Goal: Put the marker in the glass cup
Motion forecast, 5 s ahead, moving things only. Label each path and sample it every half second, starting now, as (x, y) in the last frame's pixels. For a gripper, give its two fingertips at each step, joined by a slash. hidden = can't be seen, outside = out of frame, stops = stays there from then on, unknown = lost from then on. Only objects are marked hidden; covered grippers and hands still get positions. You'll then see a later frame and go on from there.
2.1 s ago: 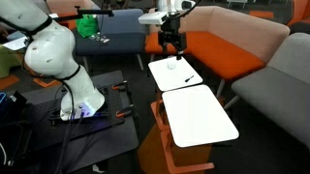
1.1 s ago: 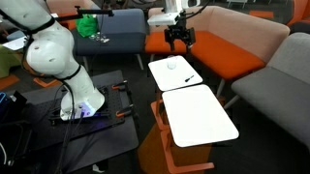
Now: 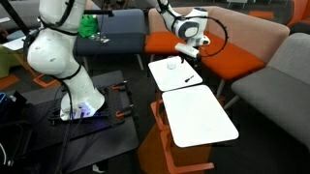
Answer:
black marker: (189, 79) (189, 79) (189, 79) (189, 79) (189, 79) (190, 79) (194, 75) (198, 64) (191, 57) (180, 53) (166, 51)
gripper: (194, 68)/(183, 63) (195, 72)/(185, 68) (197, 76)/(187, 72) (197, 76)/(188, 72) (197, 77)/(190, 74) (193, 78)/(191, 78) (197, 74)/(195, 74) (200, 64)/(198, 64) (192, 58)/(191, 58) (180, 52)/(179, 53) (166, 50)/(165, 51)

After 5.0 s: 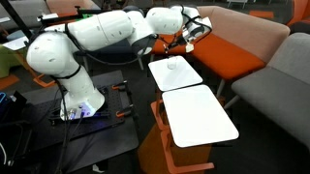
black marker: (166, 51) (162, 53) (164, 49) (166, 52) (166, 52) (167, 52) (168, 52) (168, 53) (168, 55) (169, 58) (171, 61)

